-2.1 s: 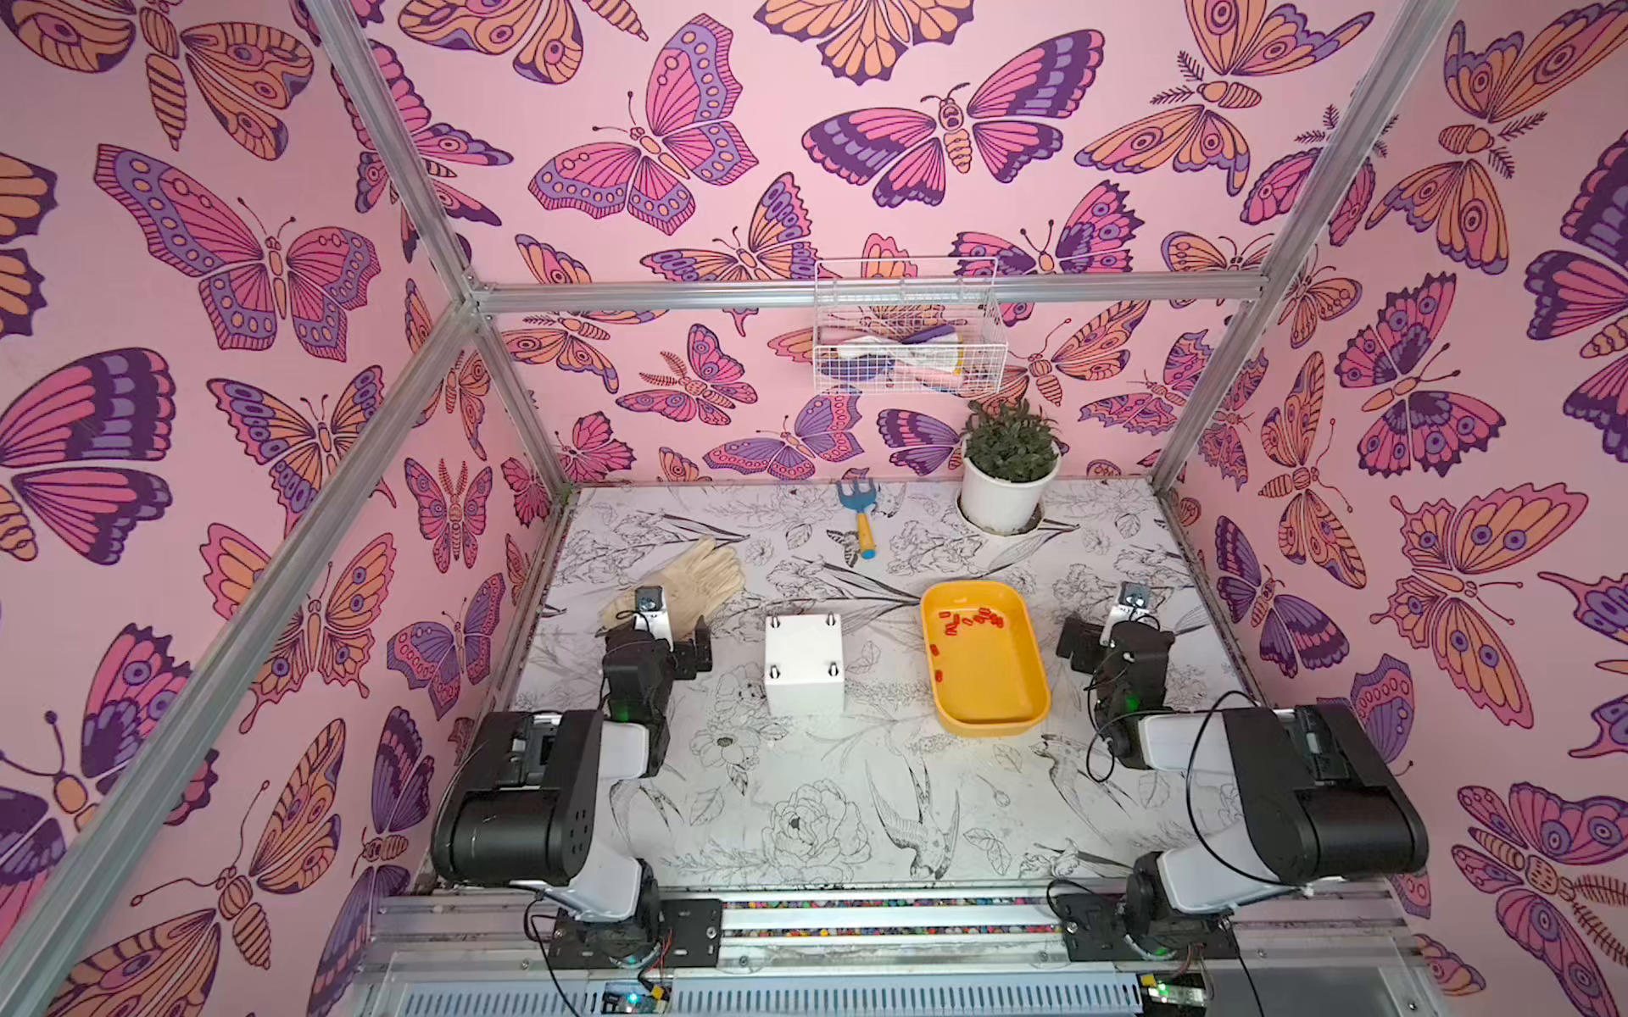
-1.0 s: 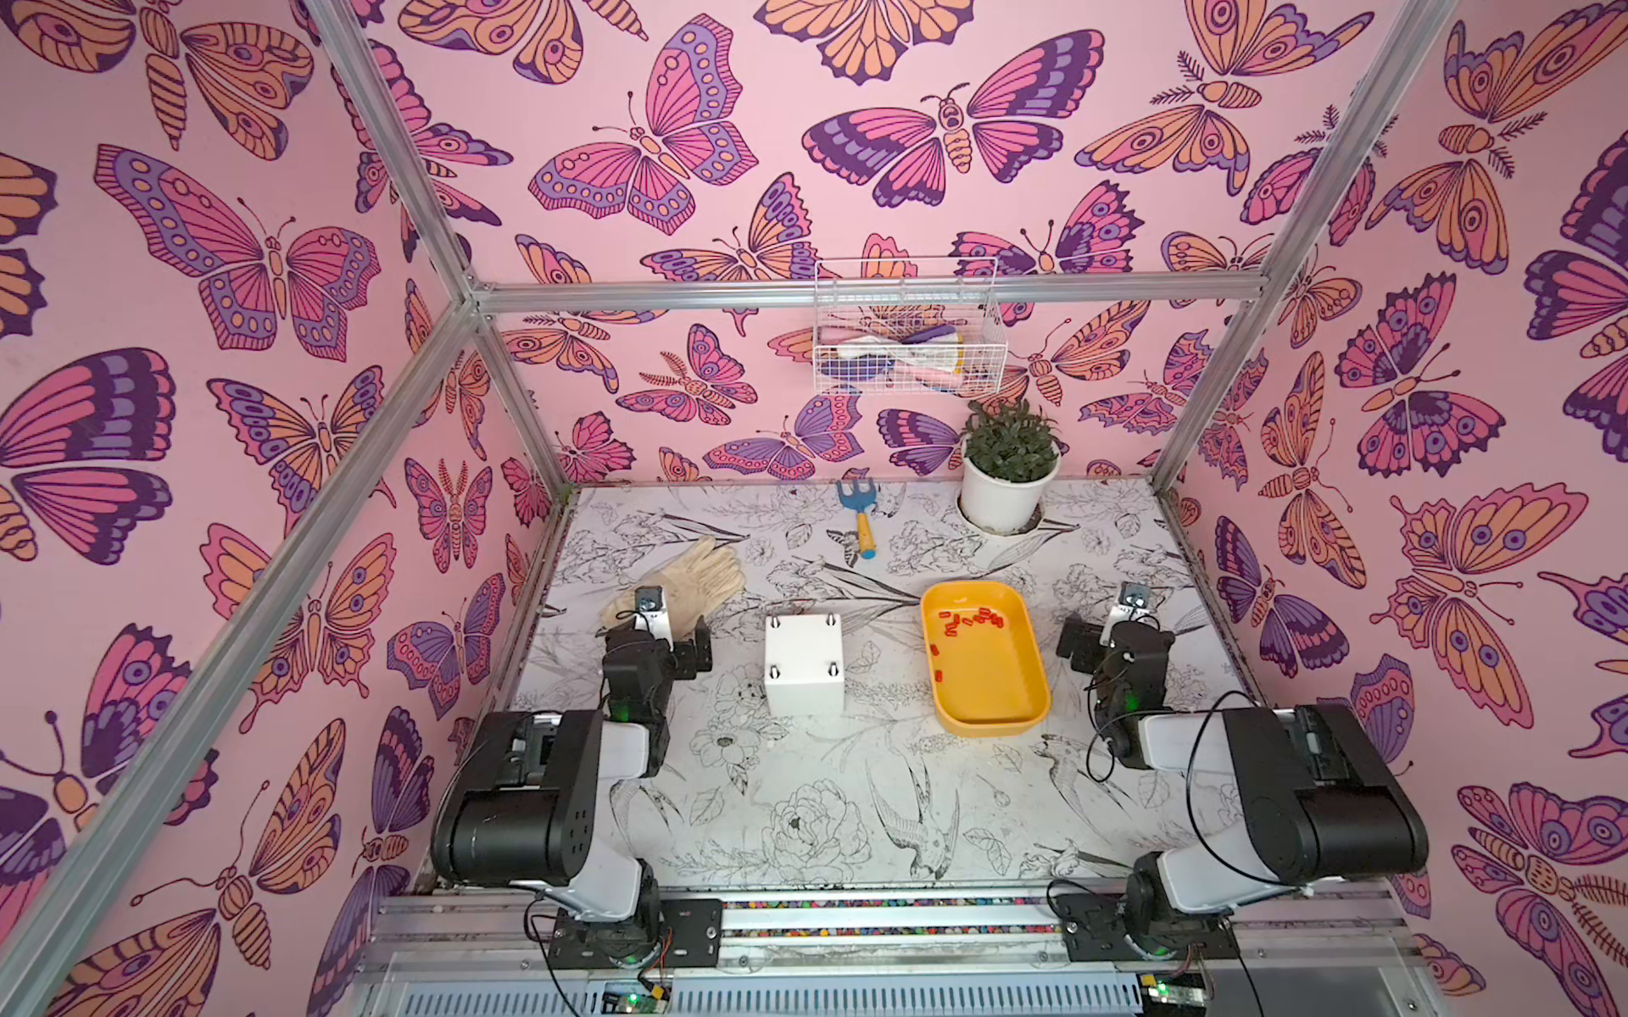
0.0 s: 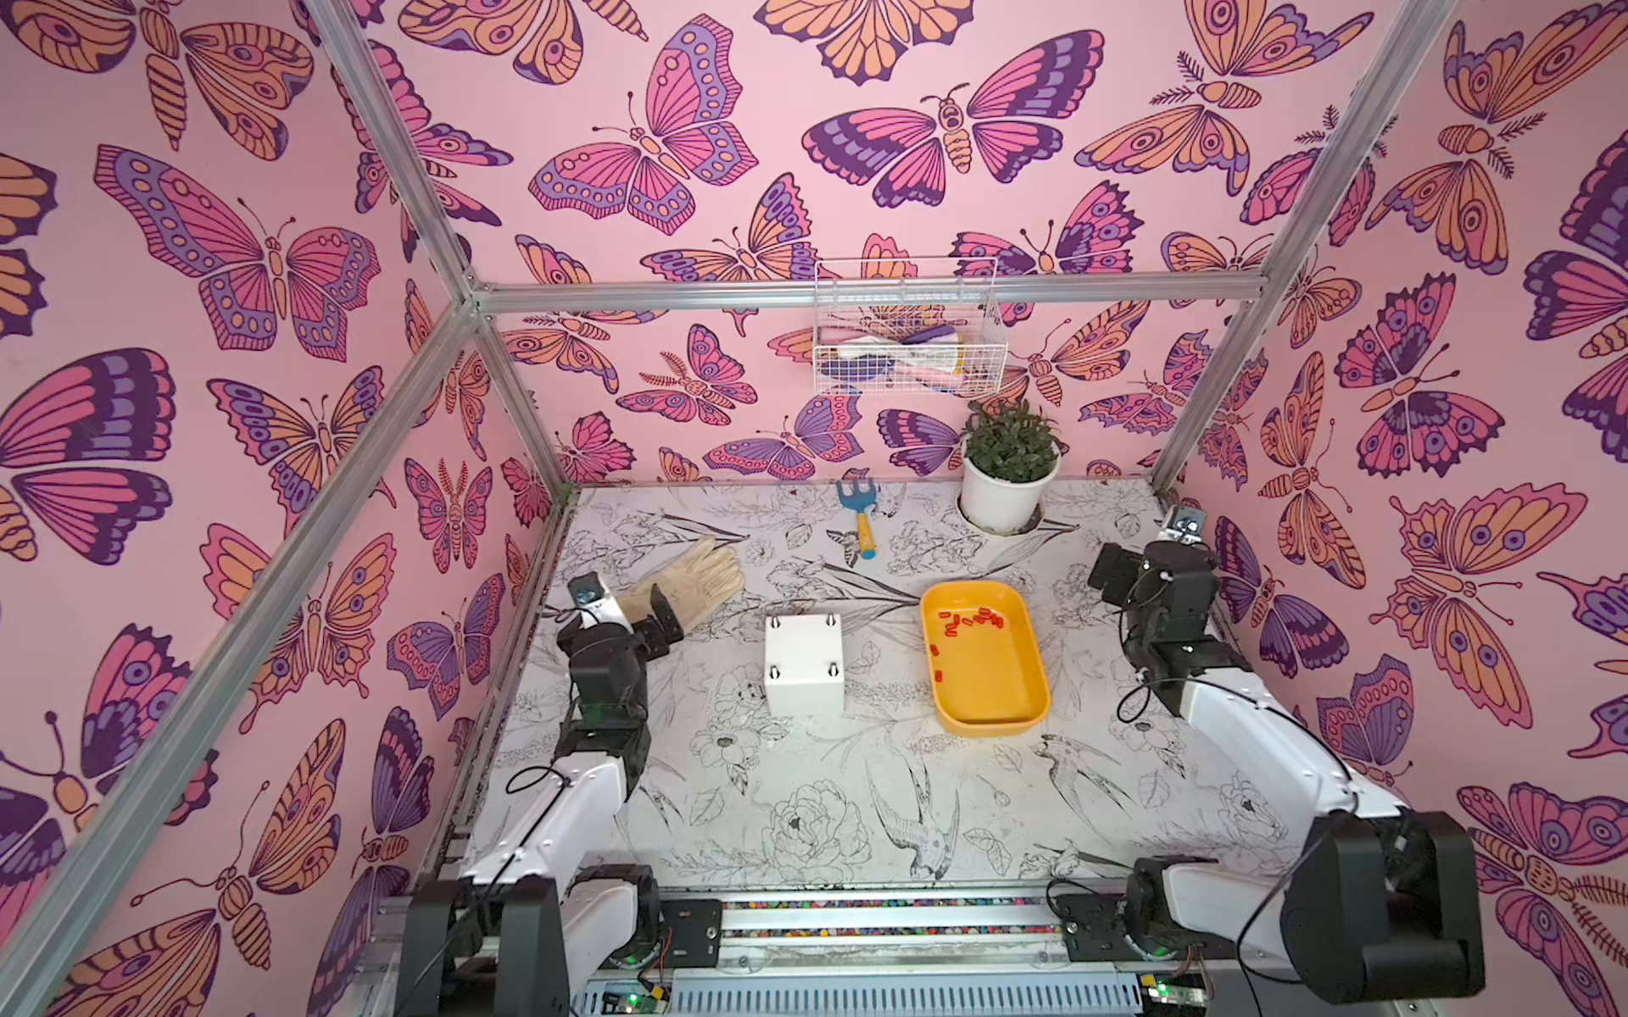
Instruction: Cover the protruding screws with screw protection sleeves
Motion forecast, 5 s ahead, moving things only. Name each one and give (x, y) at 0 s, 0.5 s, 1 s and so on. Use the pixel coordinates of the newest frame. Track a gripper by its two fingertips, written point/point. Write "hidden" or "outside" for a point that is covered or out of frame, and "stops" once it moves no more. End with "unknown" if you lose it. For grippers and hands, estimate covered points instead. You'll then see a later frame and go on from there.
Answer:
robot's left gripper: (588, 610)/(653, 587) (620, 617)/(667, 582) (657, 598)/(722, 577) (672, 614)/(742, 603) stops
robot's right gripper: (1114, 548)/(1183, 569) (1085, 585)/(1152, 605) (1007, 588)/(1062, 589) (955, 617)/(977, 616) (938, 627)/(948, 626) (934, 627)/(942, 627) (934, 640)/(942, 639) stops

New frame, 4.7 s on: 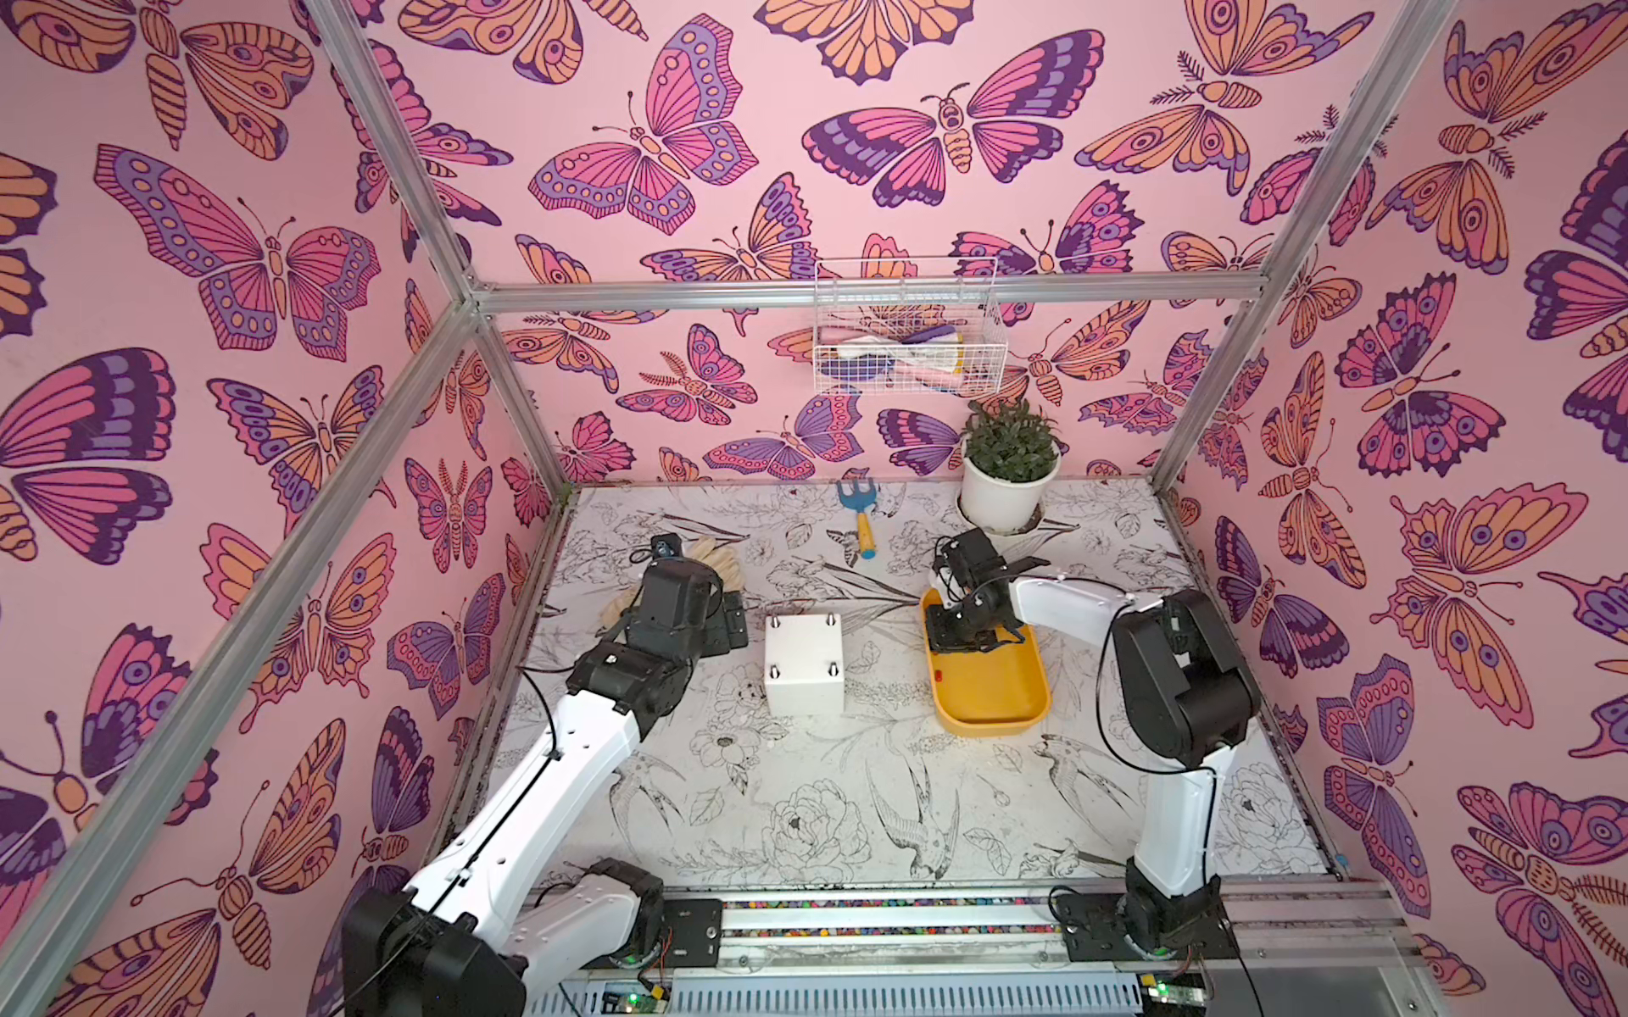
robot's left gripper: (660, 616)/(731, 604) (659, 616)/(730, 604) (659, 616)/(730, 604) (659, 616)/(730, 604) (659, 615)/(729, 604) (686, 609)/(756, 600) (778, 601)/(842, 601) (860, 611)/(920, 618) (907, 605)/(964, 615) (928, 606)/(980, 617) (939, 603)/(989, 615)
robot's right gripper: (927, 647)/(937, 646) (926, 644)/(934, 644) (928, 644)/(934, 644) (930, 644)/(935, 644) (931, 644)/(934, 643) (937, 635)/(941, 635) (959, 620)/(962, 620) (975, 614)/(979, 614) (983, 596)/(986, 596) stops

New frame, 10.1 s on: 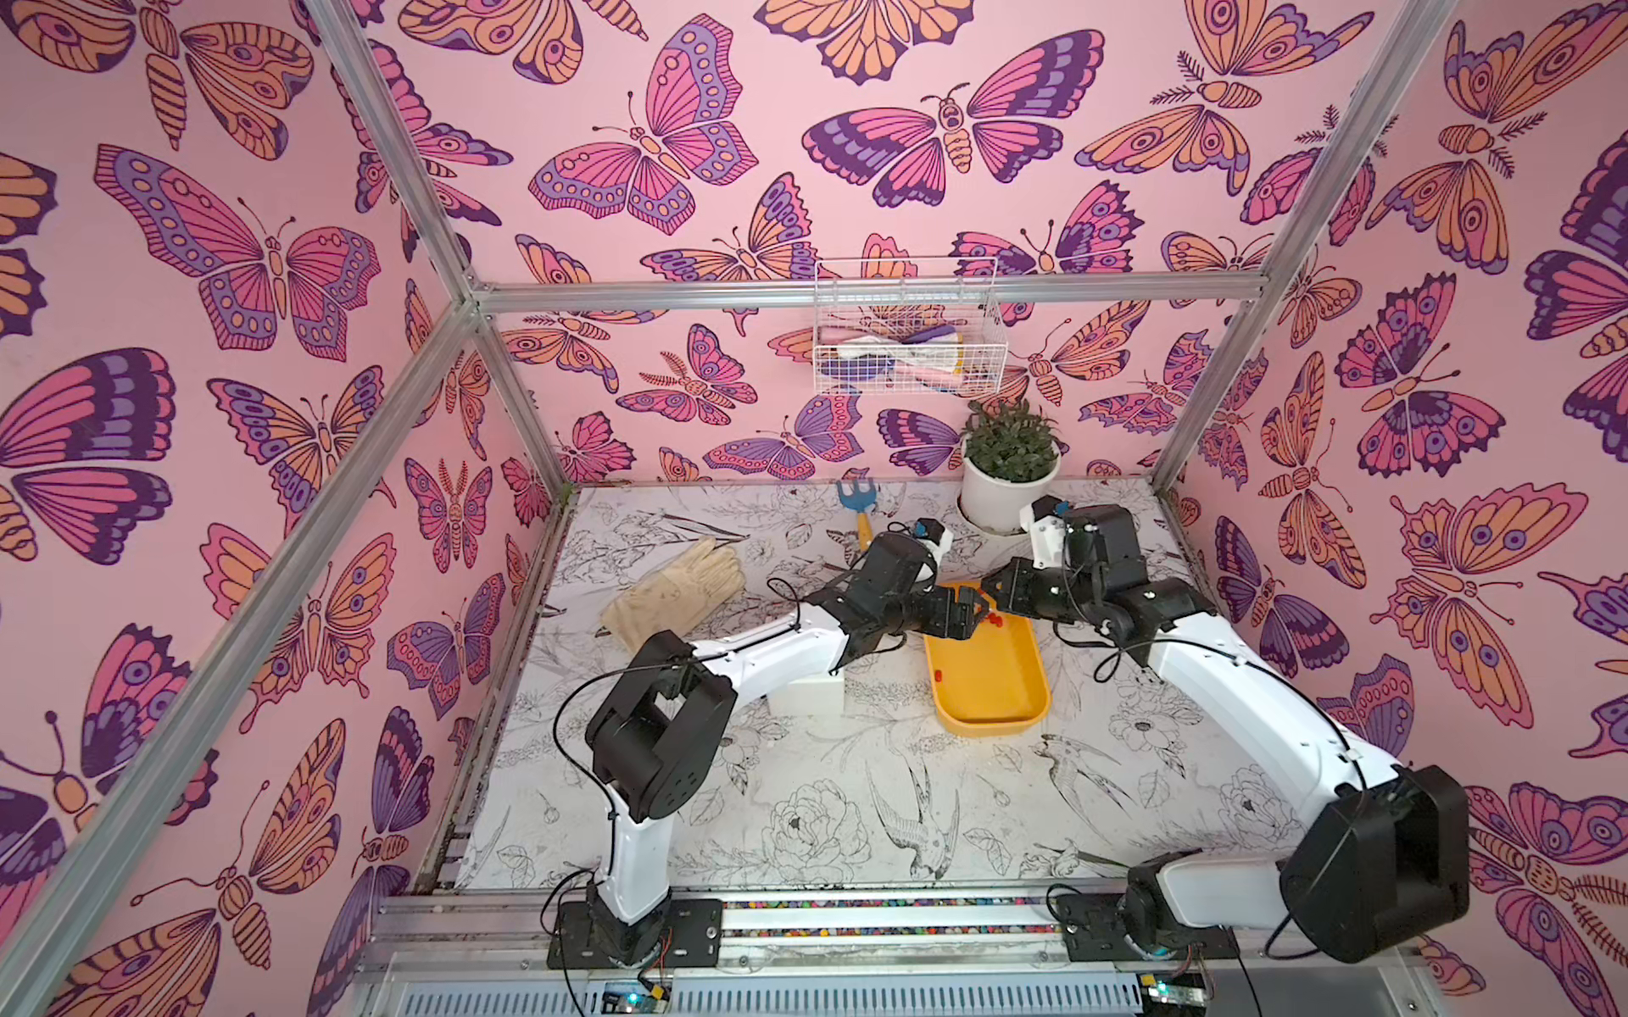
red screw protection sleeve: (979, 597) (979, 597) (979, 597) (977, 601) (945, 599) (902, 607) (871, 616) (844, 623) (835, 631) (831, 639) (829, 645)
robot's left gripper: (942, 598)/(989, 608) (941, 598)/(989, 608) (931, 606)/(979, 616) (899, 588)/(952, 601) (800, 584)/(854, 586) (744, 594)/(798, 589) stops
robot's right gripper: (982, 584)/(985, 584) (982, 583)/(985, 584) (985, 583)/(987, 584) (985, 586)/(987, 587) (951, 585)/(953, 585) (902, 600)/(905, 599) (859, 607)/(862, 605) (840, 627)/(843, 625) (836, 635)/(839, 633) stops

